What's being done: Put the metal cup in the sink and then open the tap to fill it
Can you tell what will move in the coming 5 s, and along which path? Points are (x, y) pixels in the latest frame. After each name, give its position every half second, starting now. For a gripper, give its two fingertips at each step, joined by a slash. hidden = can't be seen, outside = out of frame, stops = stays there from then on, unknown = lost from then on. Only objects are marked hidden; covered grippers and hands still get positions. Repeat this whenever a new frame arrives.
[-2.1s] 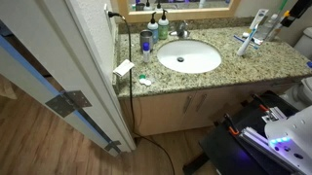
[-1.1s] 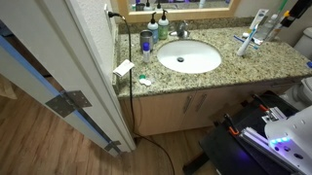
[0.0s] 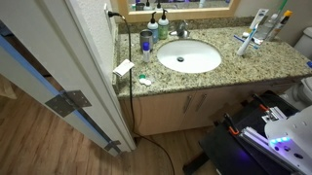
gripper: outside (260, 8)/(247, 10) (229, 22)/(215, 24) (197, 38)/(180, 36) (193, 38)/(176, 36) (170, 29)/(154, 23) (169, 33)/(154, 28) (166, 39)/(152, 34) (165, 41)/(151, 36) (163, 42)/(152, 39) (158, 42)/(155, 41)

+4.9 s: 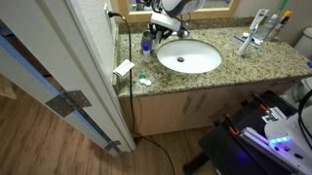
metal cup: (148, 41) (148, 39) (167, 28) (206, 33) (219, 41) (210, 34) (209, 36) (214, 41) (202, 40) (190, 50) (192, 56)
gripper: (159, 42)/(154, 41) (156, 41)/(155, 41) (176, 26)/(175, 26) (217, 28)/(216, 28) (233, 49)/(232, 49) (218, 36)/(218, 36) (218, 38)/(217, 37) (223, 41)/(222, 41) (211, 40)/(210, 40) (196, 49)/(195, 48) (197, 55)/(197, 55)

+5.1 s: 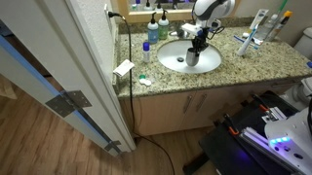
metal cup: (193, 57) (188, 50) (187, 51) (184, 50) (183, 52) stops
gripper: (197, 56)/(197, 56) (193, 50)/(192, 50) (193, 52)/(192, 52) (188, 50)/(187, 50) (188, 54)/(187, 54) (188, 54)/(187, 54) (190, 51)/(186, 46) (199, 37)/(192, 29) (214, 24)/(202, 17) (209, 30)/(195, 25) (202, 29)/(189, 25)

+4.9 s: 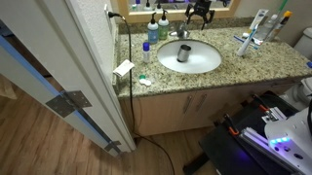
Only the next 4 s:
gripper: (202, 30)/(188, 25) (202, 28)/(189, 23) (196, 21)/(183, 17) (195, 26)/(183, 24) (194, 27)/(183, 25) (189, 27)/(184, 26) (188, 26)/(184, 25) (184, 21)/(180, 19) (183, 18)/(179, 17)

